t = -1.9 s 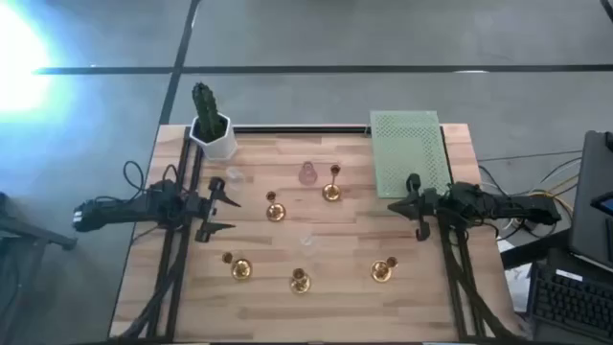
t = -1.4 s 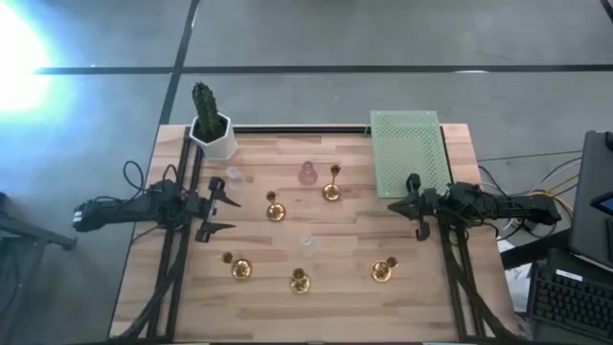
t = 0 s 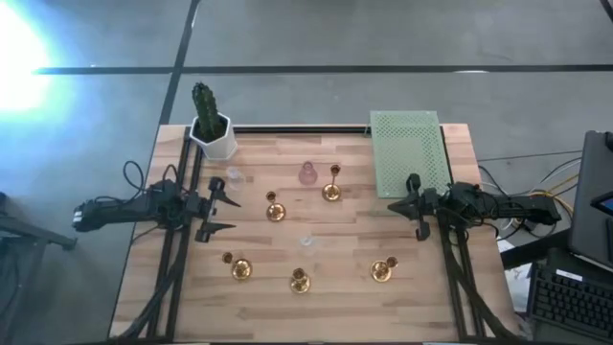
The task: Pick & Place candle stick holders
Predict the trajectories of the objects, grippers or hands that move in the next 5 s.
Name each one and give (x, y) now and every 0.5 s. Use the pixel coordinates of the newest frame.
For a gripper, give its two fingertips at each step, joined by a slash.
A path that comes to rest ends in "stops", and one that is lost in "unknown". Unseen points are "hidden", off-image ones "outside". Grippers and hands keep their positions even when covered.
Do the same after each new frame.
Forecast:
robot's right gripper: (387, 208)/(387, 208) (387, 208)/(387, 208) (389, 205)/(389, 205) (415, 189)/(415, 189) (373, 210)/(373, 210) (392, 242)/(392, 242) (394, 265)/(394, 265) (391, 283)/(391, 283) (396, 280)/(396, 280) (395, 280)/(395, 280) (398, 276)/(398, 276)

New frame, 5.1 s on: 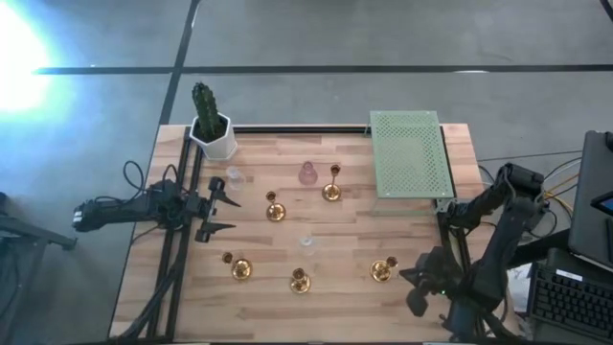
gold candlestick holder: (384, 269) (384, 269) (384, 269) (384, 269) (384, 268) (384, 261) (389, 226) (407, 160) hidden hidden hidden
robot's right gripper: (399, 273)/(399, 273) (399, 274)/(399, 274) (393, 274)/(395, 272) (386, 274)/(393, 265) (381, 265)/(388, 258) (381, 262)/(381, 262) (379, 213)/(380, 213) (408, 144)/(408, 144) (424, 124)/(424, 124) (446, 117)/(446, 117) (435, 102)/(435, 102)

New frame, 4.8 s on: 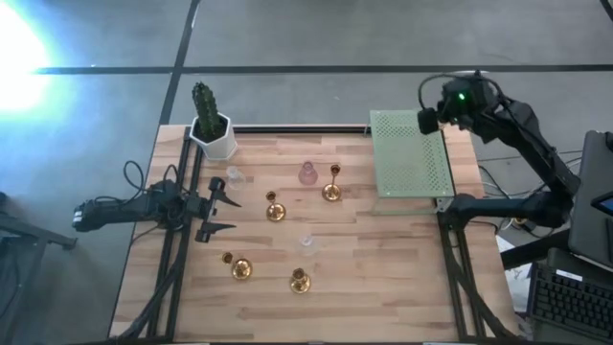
robot's right gripper: (437, 103)/(437, 103) (423, 108)/(423, 108) (421, 105)/(422, 105) (424, 102)/(424, 102) (417, 103)/(417, 103) (404, 108)/(404, 108) (425, 107)/(425, 107) (427, 107)/(427, 107) stops

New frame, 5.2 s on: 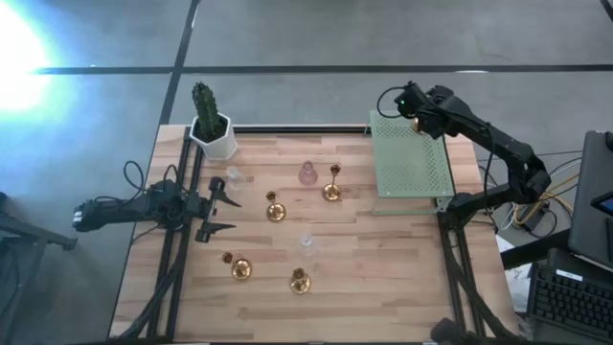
robot's right gripper: (432, 110)/(432, 110) (432, 108)/(434, 108) (427, 102)/(436, 106) (423, 102)/(441, 108) (427, 110)/(444, 114) (407, 141)/(419, 141) (394, 167)/(398, 163) (376, 230)/(376, 229) (350, 294)/(351, 294) (332, 302)/(332, 302) (321, 290)/(321, 290)

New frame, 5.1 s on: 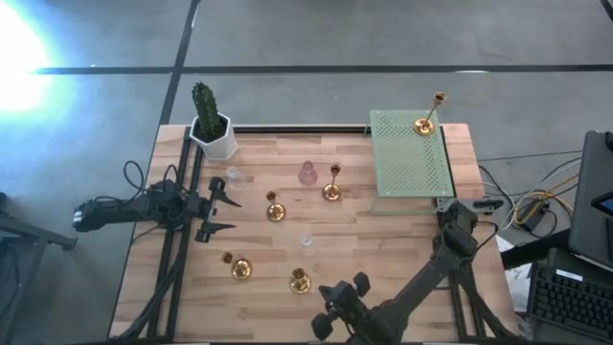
robot's right gripper: (319, 287)/(320, 286) (302, 286)/(311, 277) (309, 282)/(320, 271) (323, 288)/(333, 277) (327, 276)/(337, 266) (342, 253)/(351, 246) (345, 219)/(354, 211) (338, 211)/(345, 204) (340, 231)/(345, 225) (318, 286)/(321, 281) (295, 291)/(300, 278)

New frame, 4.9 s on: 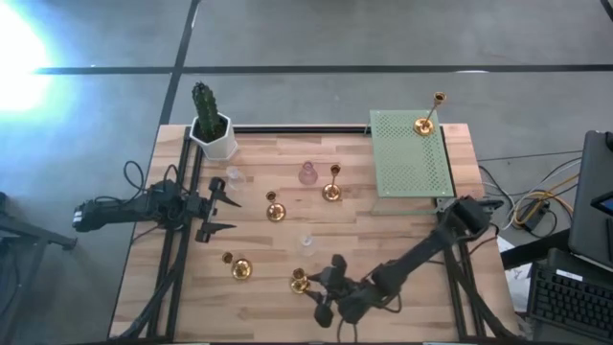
gold candlestick holder: (300, 281) (299, 282) (297, 280) (303, 268) (337, 232) (372, 196) (397, 170) (419, 146) (431, 136) (437, 139) (440, 138)
robot's right gripper: (300, 290)/(305, 278) (293, 284)/(297, 275) (294, 277)/(294, 276) (299, 270)/(299, 269) (351, 235)/(351, 235) (373, 191)/(373, 191) (400, 158)/(400, 158) (421, 140)/(421, 140) (435, 129)/(435, 129) (438, 134)/(438, 134) (443, 130)/(443, 130)

